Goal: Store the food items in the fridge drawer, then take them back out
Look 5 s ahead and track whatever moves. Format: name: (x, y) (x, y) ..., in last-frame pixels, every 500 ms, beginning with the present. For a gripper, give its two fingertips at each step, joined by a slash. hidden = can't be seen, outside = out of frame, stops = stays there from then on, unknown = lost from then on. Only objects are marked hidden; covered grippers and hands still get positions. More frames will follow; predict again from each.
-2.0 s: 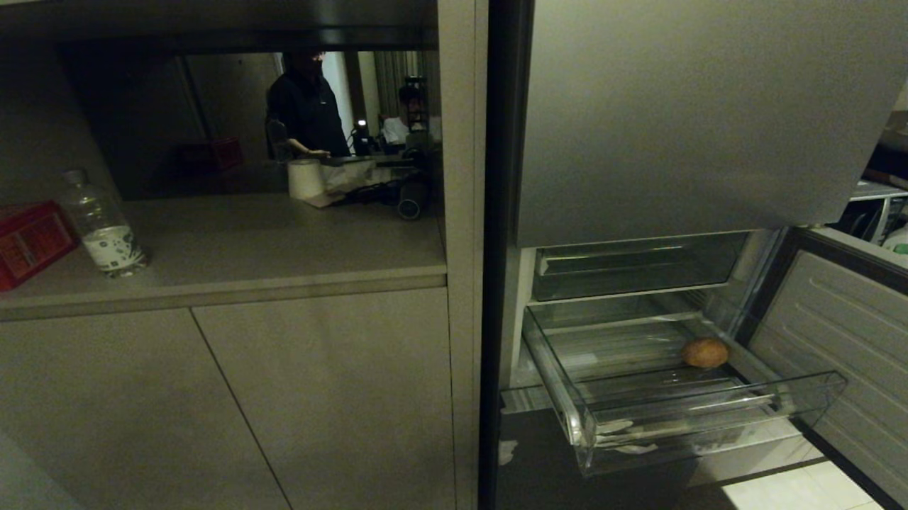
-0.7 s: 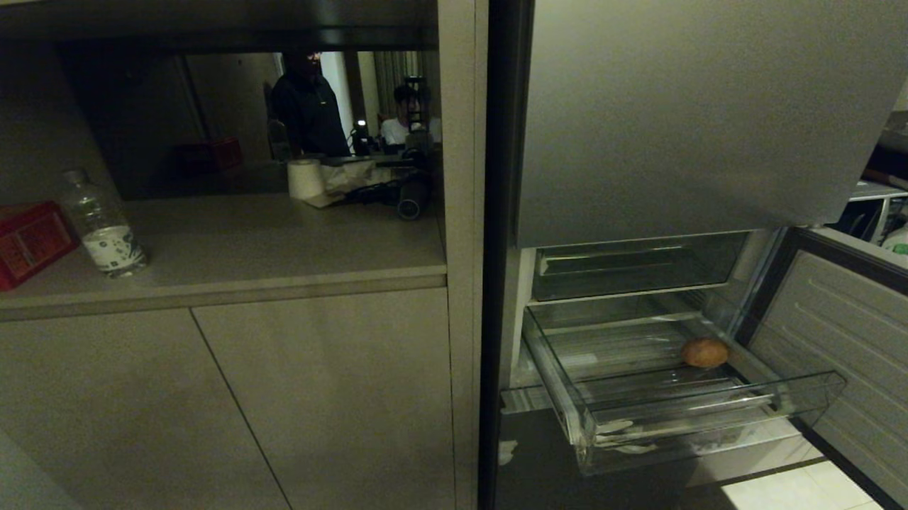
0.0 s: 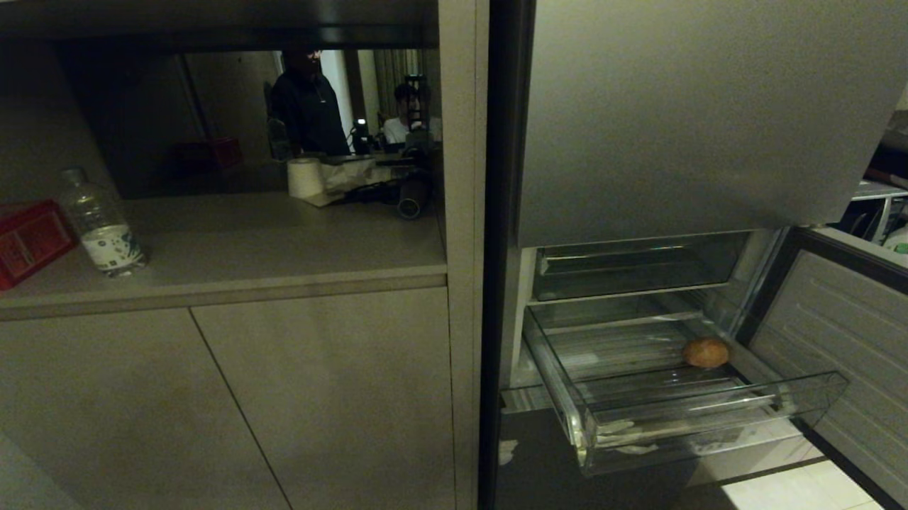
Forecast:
robot's right gripper: outside outside (808, 292)/(810, 292) (759, 308)/(761, 308) (746, 332)/(748, 332) (716, 331)/(744, 332) (698, 332)/(740, 332) (682, 339)/(728, 337) (678, 346)/(725, 344) (681, 347)/(730, 346) (688, 349)/(731, 347)

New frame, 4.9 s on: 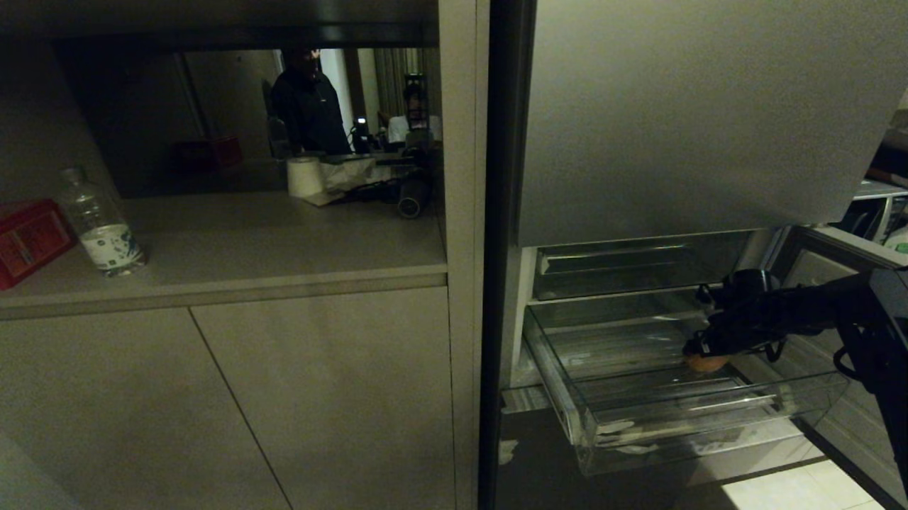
brown potato: (705, 358) (709, 358) (714, 346) (726, 333) (759, 320) hidden hidden hidden hidden hidden hidden
robot's right gripper: (686, 349)/(733, 347) (694, 351)/(728, 348) (696, 338)/(731, 335) (704, 323)/(741, 320) (735, 314)/(778, 310) (835, 302)/(899, 301) outside outside stops

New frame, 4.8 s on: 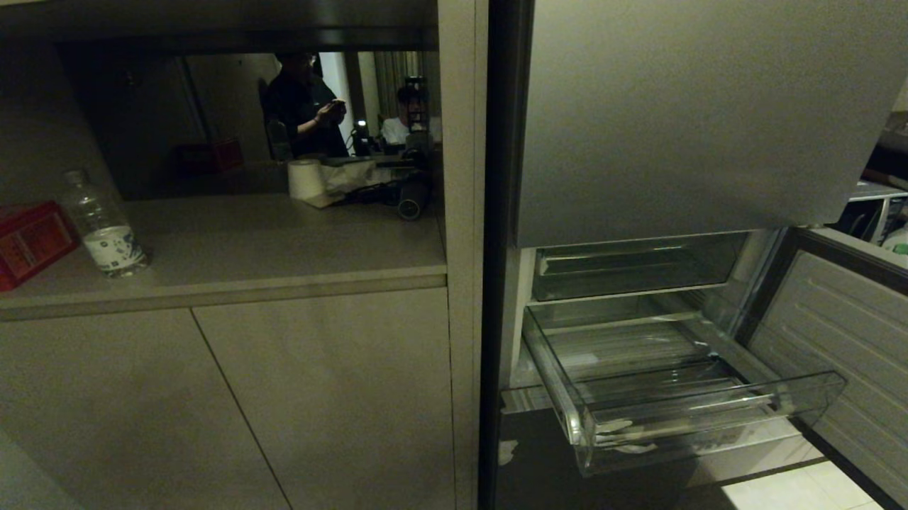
clear plastic fridge drawer: (664, 382) (664, 382) (664, 382) (664, 382) (664, 382) (664, 382) (664, 382) (663, 382) (648, 364) (631, 345) (625, 333)
robot's right gripper: outside outside outside outside outside (891, 265)/(893, 266) (810, 413)/(812, 413) (763, 435)/(764, 435) (698, 402)/(699, 402) (662, 365)/(663, 365) (638, 336)/(639, 336)

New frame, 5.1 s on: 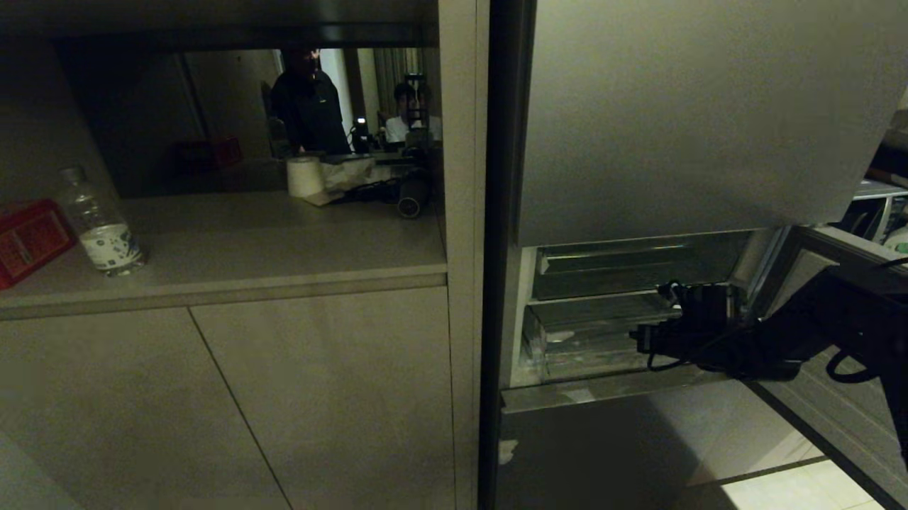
clear plastic fridge drawer: (623, 330) (620, 324) (620, 322) (620, 322) (620, 322) (620, 322) (592, 317) (556, 314) (519, 311) (504, 310) (504, 310)
small silver fridge door: (843, 361) (843, 361) (843, 361) (843, 361) (843, 361) (843, 361) (825, 357) (804, 355) (784, 354) (776, 354) (776, 354)
robot's right gripper: (634, 332)/(635, 332) (621, 317)/(622, 318) (617, 311)/(618, 311) (632, 320)/(633, 320) (736, 302)/(737, 302) outside outside outside outside outside outside

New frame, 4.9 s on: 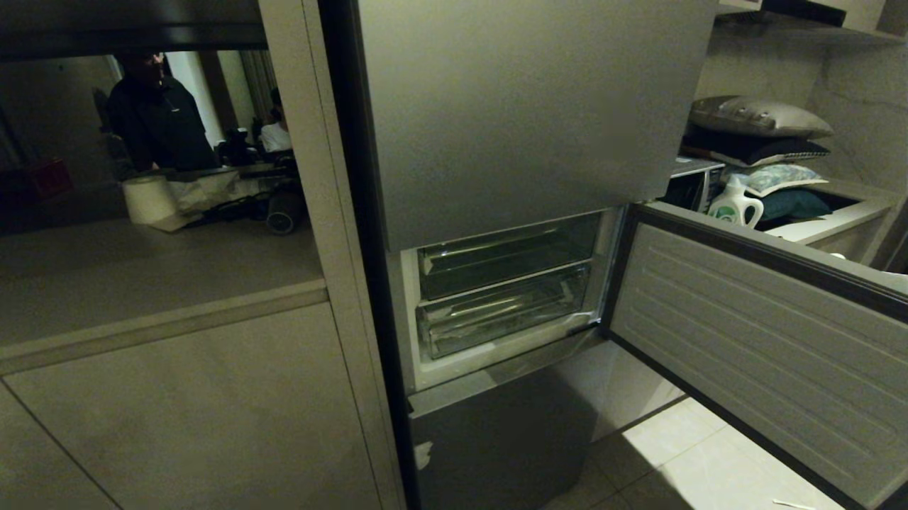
small silver fridge door: (776, 354) (776, 354) (775, 360) (762, 370) (743, 381) (711, 387) (671, 390) (597, 381) (540, 347) (525, 311) (524, 305)
robot's right gripper: outside outside outside outside outside (883, 399)/(884, 400) (733, 374)/(734, 374) (636, 327)/(637, 327) (559, 296)/(559, 296) (512, 284)/(512, 284) (514, 289)/(515, 289)

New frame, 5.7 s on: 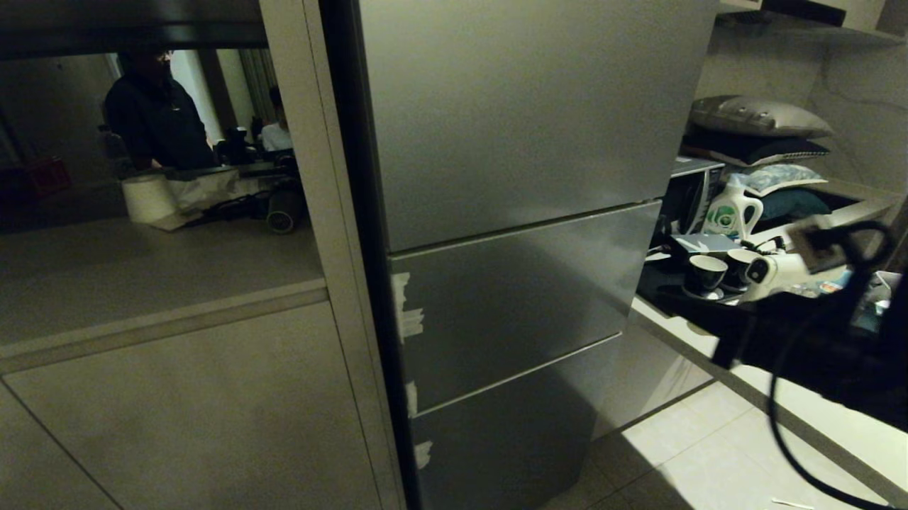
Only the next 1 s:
robot's right gripper: (669, 297)/(670, 296) (896, 493)/(898, 492) outside

